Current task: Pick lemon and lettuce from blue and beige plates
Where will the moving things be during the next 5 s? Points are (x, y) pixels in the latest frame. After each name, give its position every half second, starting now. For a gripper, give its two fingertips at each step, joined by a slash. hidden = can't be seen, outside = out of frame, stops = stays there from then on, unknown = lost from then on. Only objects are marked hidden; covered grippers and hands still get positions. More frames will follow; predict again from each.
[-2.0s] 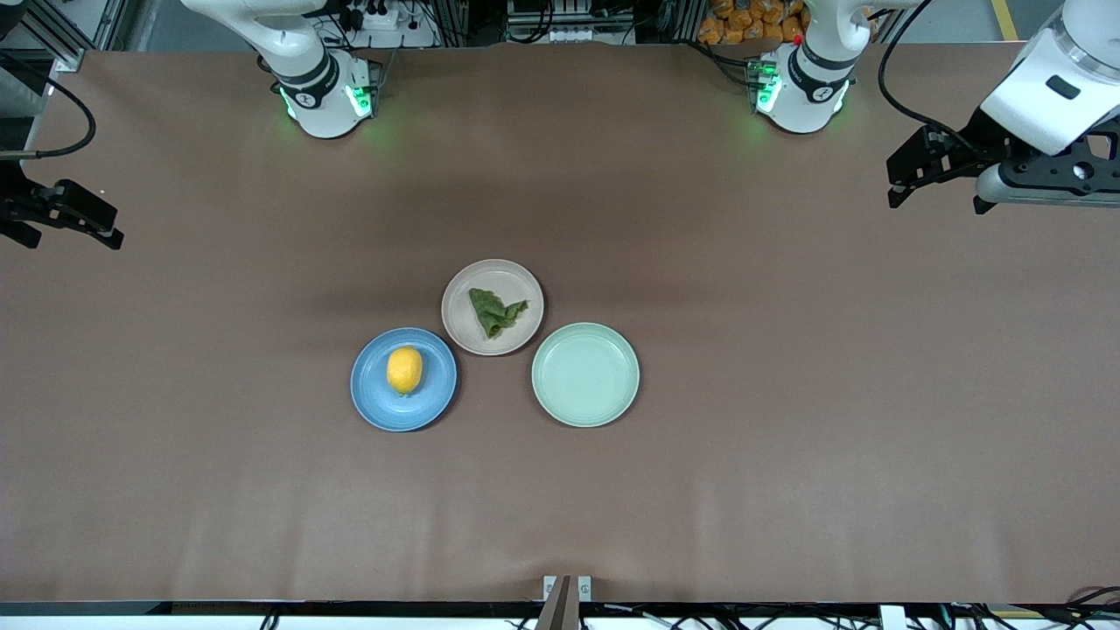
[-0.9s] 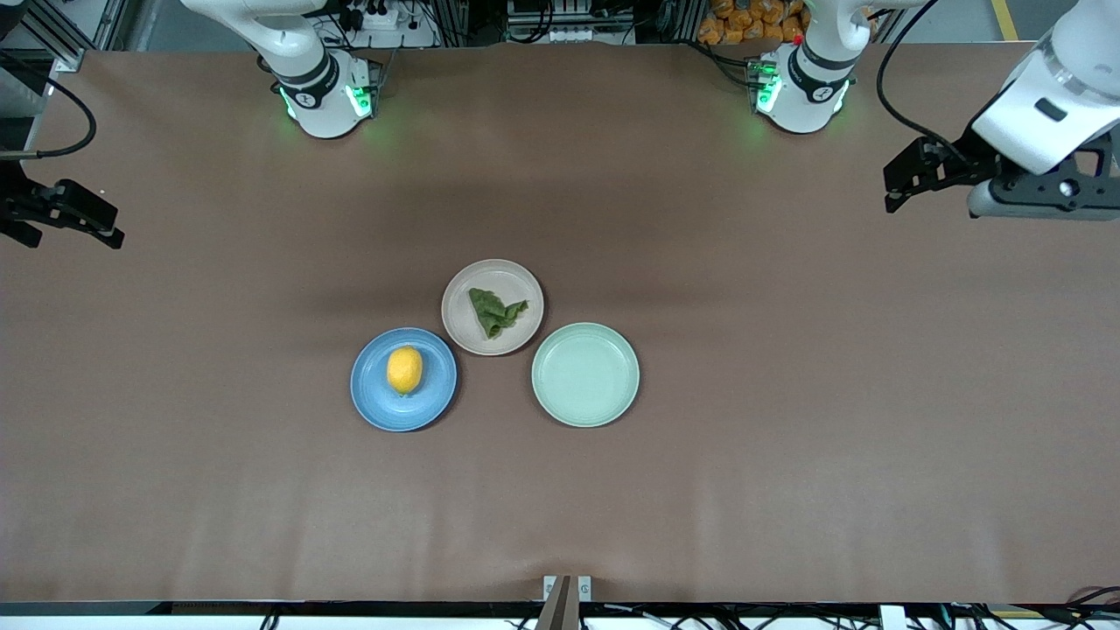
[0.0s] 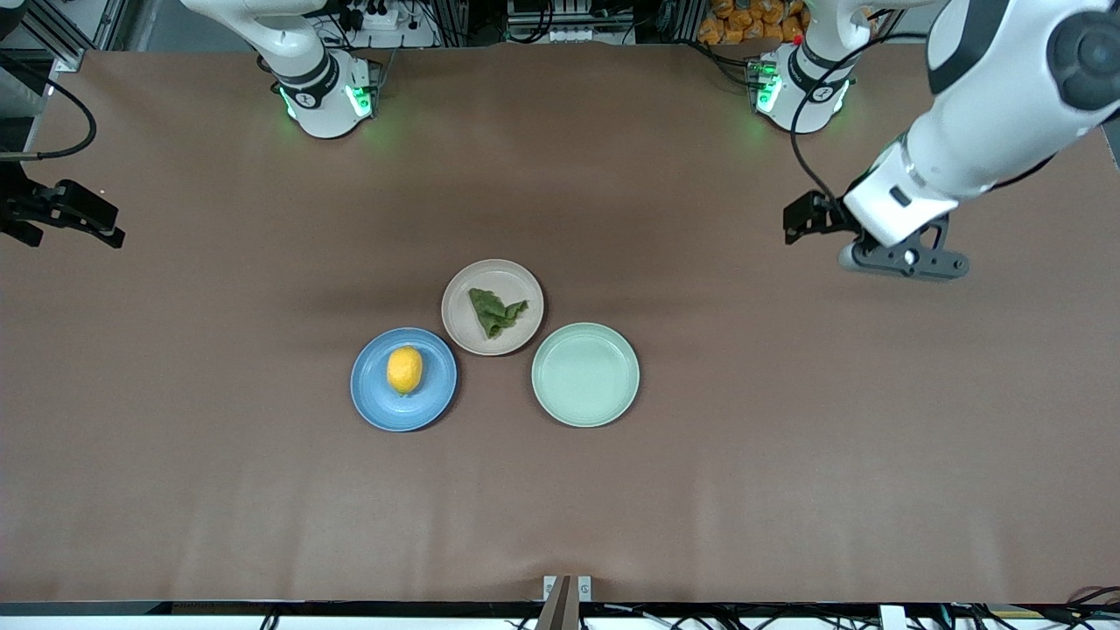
robot's left gripper: (789, 241)/(851, 249) (745, 273)/(803, 274) (680, 295)/(735, 289) (620, 314)/(673, 305) (588, 326)/(638, 316) (558, 334)/(608, 323) (538, 335)/(587, 328) (509, 340)/(557, 334) (480, 330)/(527, 326) (474, 322)/(519, 318) (470, 319)/(514, 316)
robot's right gripper: (43, 240)/(118, 241) (44, 240)/(119, 241) (45, 240)/(120, 241) (58, 248)/(131, 249) (102, 282)/(169, 282) (199, 331)/(259, 326) (261, 358)/(316, 353) (313, 376)/(364, 371) (347, 380)/(395, 375) (363, 377)/(409, 372) (372, 374)/(418, 370)

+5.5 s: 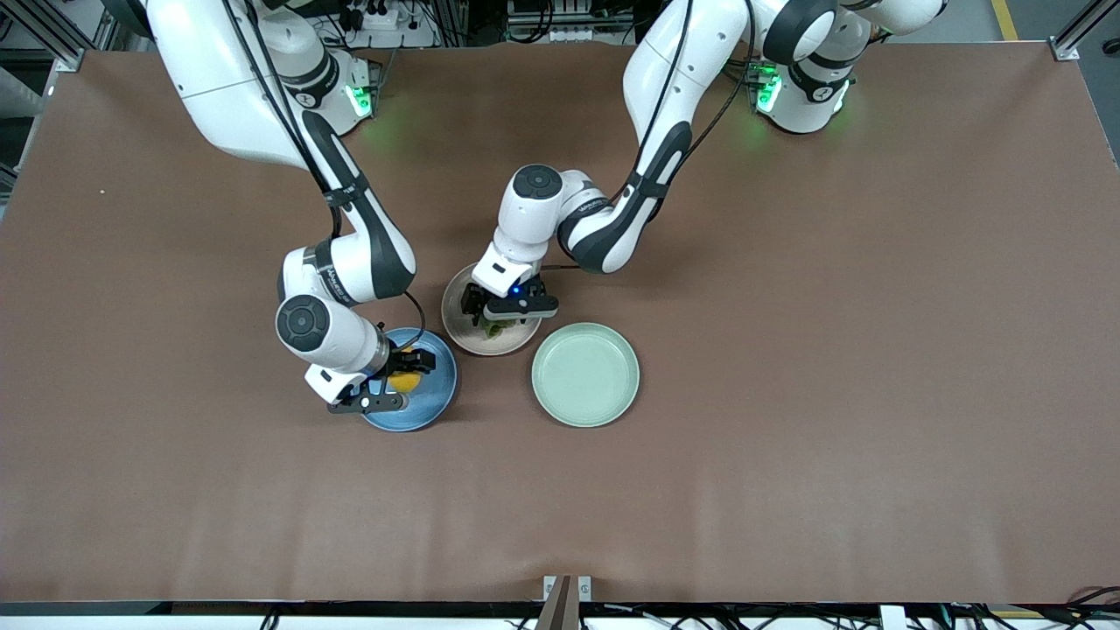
yellow lemon: (404, 369) (404, 369) (404, 369) (385, 369) (363, 369) (332, 370) (293, 370) (255, 371) (238, 366) (247, 356) (253, 348)
green lettuce leaf: (495, 311) (495, 311) (495, 311) hidden hidden hidden hidden hidden (721, 374) (769, 384) (802, 387)
robot's left gripper: (474, 322)/(517, 319) (475, 322)/(512, 320) (483, 322)/(486, 322) (489, 318)/(490, 318) (508, 313)/(509, 312) (536, 311)/(537, 311) (597, 336)/(598, 335) (661, 359)/(663, 359) (739, 389)/(740, 388) (788, 401)/(789, 401) (836, 397)/(837, 397)
robot's right gripper: (380, 373)/(425, 369) (383, 372)/(425, 369) (391, 372)/(421, 370) (388, 369)/(418, 367) (365, 368)/(396, 366) (308, 372)/(340, 368) (272, 374)/(305, 369) (235, 373)/(267, 367) (232, 377)/(263, 371) (242, 362)/(272, 357) (241, 343)/(271, 338)

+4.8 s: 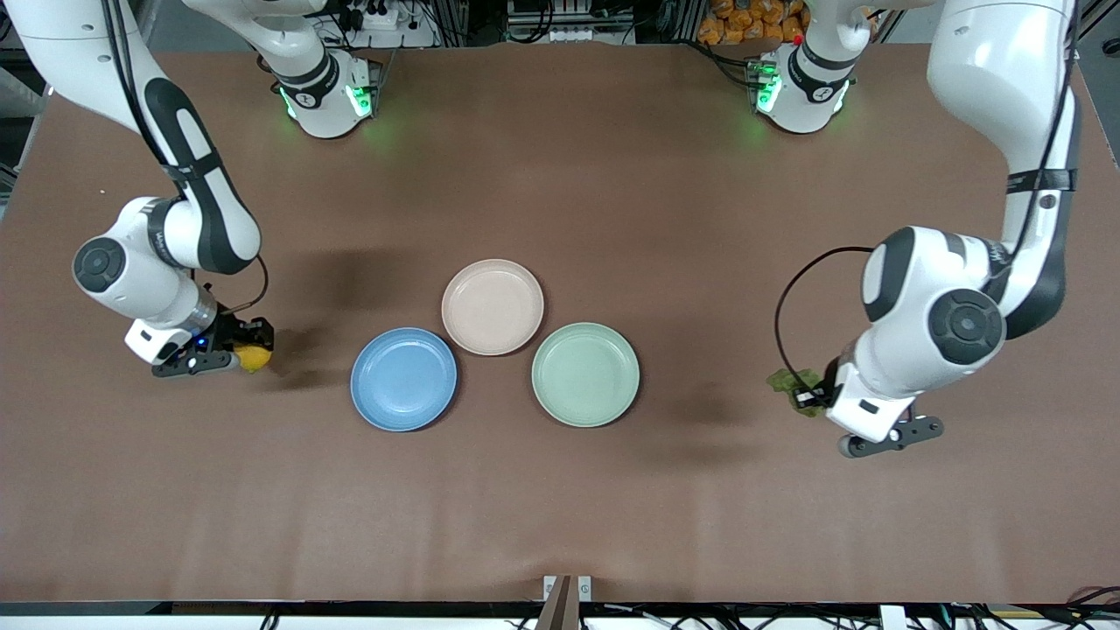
green lettuce leaf: (800, 390) (806, 380) (813, 370) (813, 368) (797, 380) (787, 387) stops
robot's left gripper: (814, 402)/(816, 401) (875, 393)/(876, 393) (841, 372)/(842, 371) (820, 381)/(825, 380) (800, 391)/(838, 386) (803, 365)/(853, 357) (838, 322)/(890, 313) (862, 318)/(919, 309) (885, 294)/(948, 285) (901, 257)/(970, 252) (915, 231)/(986, 227)
robot's right gripper: (238, 351)/(268, 346) (242, 335)/(272, 331) (242, 337)/(276, 332) (221, 334)/(266, 326) (189, 333)/(237, 323) (147, 331)/(199, 323) (120, 307)/(176, 297) (118, 280)/(176, 269) (117, 277)/(182, 259) (96, 251)/(165, 246) (55, 239)/(129, 240)

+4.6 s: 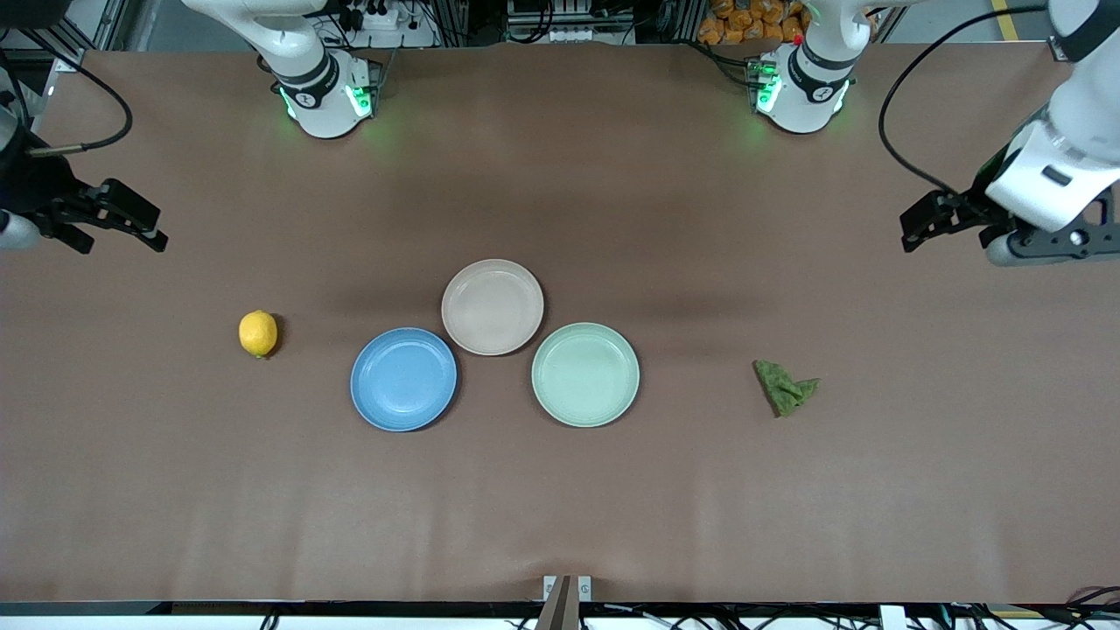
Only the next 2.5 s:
robot's left gripper: (907, 247)/(978, 242) (916, 231)/(988, 227) (922, 228)/(996, 230) stops
robot's right gripper: (93, 247)/(161, 246) (56, 236)/(130, 238) (62, 223)/(134, 226) (54, 220)/(127, 224) (44, 219)/(119, 225) (33, 218)/(108, 225)

